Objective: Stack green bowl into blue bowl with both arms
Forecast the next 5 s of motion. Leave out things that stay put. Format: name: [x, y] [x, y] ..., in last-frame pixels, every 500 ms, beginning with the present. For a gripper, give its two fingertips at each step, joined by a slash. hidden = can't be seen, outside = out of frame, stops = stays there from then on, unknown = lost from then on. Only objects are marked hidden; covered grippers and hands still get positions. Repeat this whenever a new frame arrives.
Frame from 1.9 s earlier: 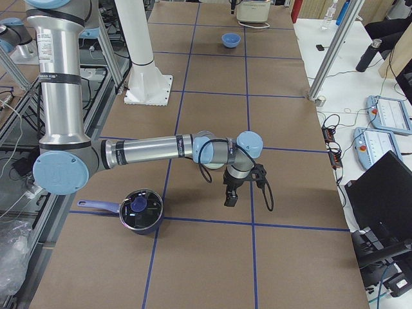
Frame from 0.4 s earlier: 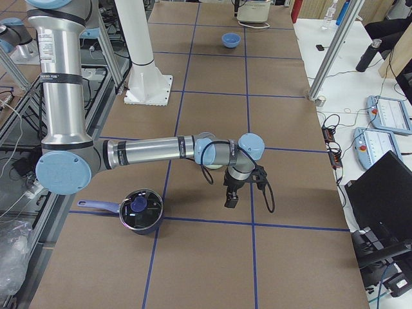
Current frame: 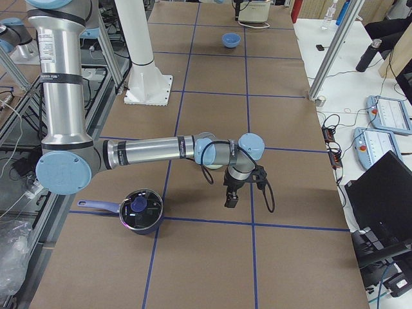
blue bowl: [231, 41] [231, 41] [231, 41] [231, 41] [231, 41] [231, 41] [231, 41] [234, 41] [237, 43] [237, 57] [235, 68]
robot's left gripper: [236, 15]/[236, 20] [238, 20]/[237, 25] [236, 27]/[236, 32] [235, 30]/[234, 35] [233, 34]/[232, 37] [232, 35]/[231, 38] [231, 36]/[230, 38] [231, 37]/[231, 37] [234, 40]/[234, 40] [232, 54]/[233, 55] [230, 66]/[230, 66]
robot's right gripper: [225, 185]/[227, 205] [225, 185]/[227, 205] [225, 185]/[227, 205] [226, 185]/[227, 205] [226, 185]/[227, 205] [225, 185]/[227, 204] [226, 189]/[229, 209] [228, 190]/[231, 209] [229, 181]/[230, 200] [227, 169]/[228, 188] [227, 166]/[228, 185]

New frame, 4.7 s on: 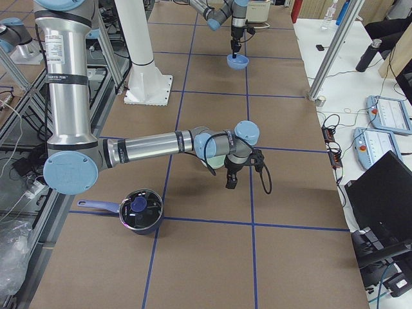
blue bowl: [238, 62] [234, 71] [231, 81] [230, 85] stops
robot's left gripper: [233, 58]/[233, 58] [228, 69]/[228, 70] [226, 77]/[226, 78] [226, 81]/[226, 81] [226, 78]/[227, 82] [233, 64]/[236, 69] [246, 45]/[249, 49] [249, 40]/[251, 45] stops
robot's right gripper: [227, 168]/[228, 186] [227, 165]/[229, 184] [227, 164]/[228, 182] [227, 163]/[228, 181] [227, 163]/[228, 181] [231, 156]/[233, 174] [236, 138]/[241, 155] [230, 143]/[235, 159] [222, 154]/[228, 170] [217, 155]/[222, 170] [215, 158]/[220, 170]

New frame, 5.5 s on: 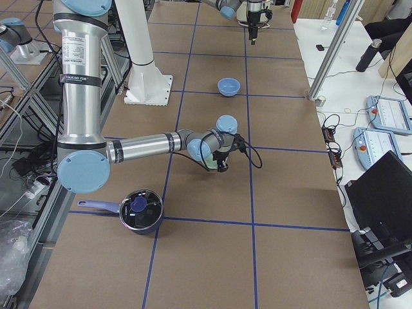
green bowl: [213, 158] [213, 157] [213, 155] [213, 154] [219, 144] [226, 132] [231, 114] [234, 91] [234, 82] [232, 82] [231, 82]
robot's left gripper: [249, 41]/[251, 45] [249, 41]/[251, 46] [249, 41]/[251, 46] [249, 41]/[252, 46] [249, 41]/[252, 46] [250, 41]/[252, 46] [251, 36]/[252, 41] [252, 32]/[252, 37] stops
robot's right gripper: [215, 160]/[219, 170] [215, 163]/[217, 167] [217, 164]/[217, 165] [217, 163]/[217, 163] [220, 157]/[221, 158] [228, 145]/[228, 146] [238, 120]/[238, 120] [236, 98]/[236, 98] [235, 85]/[235, 86] [233, 88]/[233, 88] [231, 89]/[231, 89]

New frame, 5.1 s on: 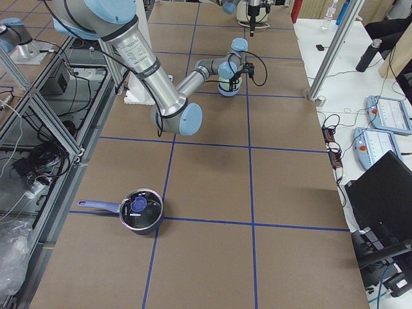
robot's left gripper: [251, 31]/[250, 37] [250, 32]/[250, 37] [250, 32]/[250, 37] [250, 32]/[250, 37] [250, 32]/[250, 37] [250, 32]/[250, 37] [250, 32]/[250, 37] [251, 32]/[250, 37] [252, 30]/[252, 35] [258, 16]/[257, 22] [260, 2]/[258, 8]
robot's right gripper: [230, 89]/[230, 90] [230, 90]/[230, 90] [230, 90]/[230, 91] [229, 91]/[229, 92] [229, 92]/[229, 92] [228, 89]/[229, 94] [229, 84]/[230, 95] [236, 76]/[237, 89] [244, 82]/[246, 96] [259, 101]/[261, 117] [259, 138]/[261, 156]

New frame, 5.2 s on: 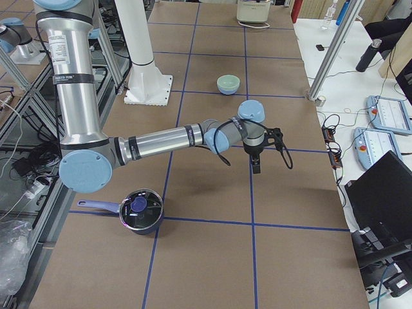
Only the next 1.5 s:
robot's left gripper: outside/[257, 2] outside outside outside
robot's right gripper: [254, 154]/[256, 172] [243, 176]/[244, 195] [234, 184]/[235, 205] [233, 185]/[234, 206]

